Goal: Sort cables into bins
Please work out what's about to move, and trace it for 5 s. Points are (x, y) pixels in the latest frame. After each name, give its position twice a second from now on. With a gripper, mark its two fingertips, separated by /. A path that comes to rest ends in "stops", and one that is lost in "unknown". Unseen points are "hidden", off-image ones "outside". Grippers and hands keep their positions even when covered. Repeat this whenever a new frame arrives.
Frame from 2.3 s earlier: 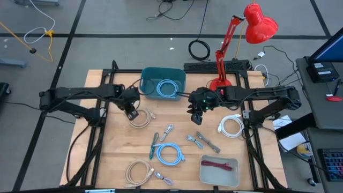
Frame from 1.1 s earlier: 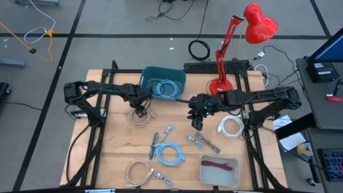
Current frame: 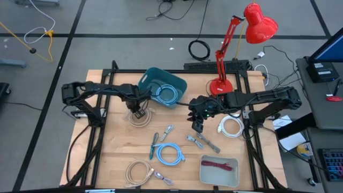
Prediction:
coiled beige cable: (140, 117) (145, 109) (161, 87) (161, 83) (159, 87) stops
robot's left gripper: (132, 110)/(133, 111) (139, 105)/(139, 105) (156, 75)/(157, 75) (155, 75)/(156, 75) (154, 80)/(154, 81) (153, 83)/(154, 84) (152, 82)/(152, 83) (152, 81)/(155, 85) (161, 87)/(162, 89) (171, 117)/(171, 117) (169, 114)/(169, 115)
robot's right gripper: (187, 119)/(188, 116) (186, 119)/(187, 115) (184, 119)/(184, 115) (185, 121)/(186, 117) (187, 122)/(188, 118) (187, 122)/(188, 118) (187, 122)/(188, 118) (187, 122)/(188, 118) (187, 122)/(188, 118) (190, 122)/(191, 118) (192, 125)/(193, 121)

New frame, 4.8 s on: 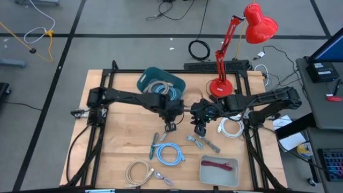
robot's left gripper: (172, 119)/(172, 119) (168, 107)/(168, 107) (170, 101)/(170, 101) (172, 96)/(172, 96) (172, 94)/(172, 94) (176, 104)/(176, 104) (176, 100)/(176, 100) (175, 96)/(175, 96) (177, 101)/(177, 101) (171, 130)/(171, 130) (159, 152)/(159, 152)

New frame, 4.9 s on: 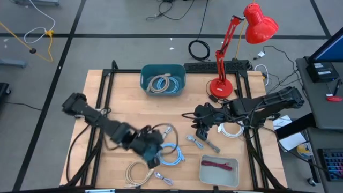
bundled gray cable: (208, 143) (208, 143) (208, 143) (208, 143) (208, 143) (208, 143) (208, 143) (208, 143) (211, 140) (213, 147) (215, 157)
robot's left gripper: (162, 149)/(162, 149) (143, 159)/(143, 159) (141, 165)/(141, 165) (147, 162)/(148, 162) (150, 161)/(150, 162) (150, 162)/(150, 162) stops
robot's right gripper: (192, 126)/(193, 123) (191, 125)/(192, 122) (191, 129)/(193, 126) (203, 136)/(205, 133) (208, 140)/(211, 136) (209, 145)/(213, 139) (210, 146)/(214, 140) (212, 143)/(216, 138) (213, 140)/(215, 139) (205, 140)/(205, 139) (203, 148)/(203, 148)

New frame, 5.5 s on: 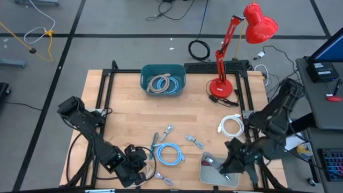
bundled gray cable: (217, 167) (219, 175) stops
robot's left gripper: (146, 165)/(147, 165) (147, 164)/(147, 164) (147, 164)/(147, 165) (147, 165)/(147, 165) (147, 165)/(147, 165) (147, 165)/(147, 165) (147, 165)/(147, 165) (148, 163)/(148, 163) (149, 163)/(149, 163) (148, 157)/(149, 158) (151, 154)/(152, 155)
robot's right gripper: (220, 173)/(219, 173) (227, 181)/(227, 180) (224, 173)/(225, 172) (223, 171)/(224, 171) (223, 173)/(223, 173) (221, 178)/(222, 173) (212, 173)/(213, 167) (198, 141)/(199, 136) (192, 122)/(196, 118) (191, 131)/(194, 127) (195, 137)/(198, 133)

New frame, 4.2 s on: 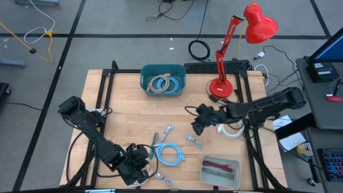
small pale blue cable bundle: (195, 142) (195, 142) (195, 142) (195, 142) (195, 142) (195, 141) (202, 148) (217, 166) (220, 171) stops
robot's left gripper: (149, 163)/(149, 163) (150, 155)/(150, 156) (151, 155)/(151, 155) (150, 156)/(150, 157) stops
robot's right gripper: (191, 124)/(194, 120) (193, 134)/(196, 130) (195, 138)/(198, 133) (195, 143)/(197, 138) (196, 143)/(197, 140) (196, 143)/(196, 142) (206, 153)/(206, 153) (222, 169)/(222, 169) (223, 174)/(223, 173) (222, 171)/(222, 170) (221, 174)/(222, 172)

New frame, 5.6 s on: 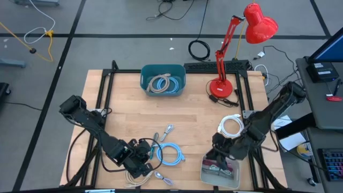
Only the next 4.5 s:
coiled blue cable: (169, 154) (169, 154) (169, 154) (169, 154) (169, 154) (170, 159) (170, 164) (170, 166) stops
robot's left gripper: (150, 157)/(150, 157) (153, 157)/(153, 158) (152, 159)/(152, 159) (149, 162)/(150, 163) (147, 165)/(147, 166) stops
robot's right gripper: (206, 159)/(206, 156) (190, 150)/(191, 145) (176, 145)/(178, 138) (172, 148)/(174, 141) (174, 146)/(176, 139) (175, 151)/(177, 144) (176, 160)/(177, 153) (173, 162)/(175, 155) (176, 164)/(178, 158) (178, 158)/(178, 157)

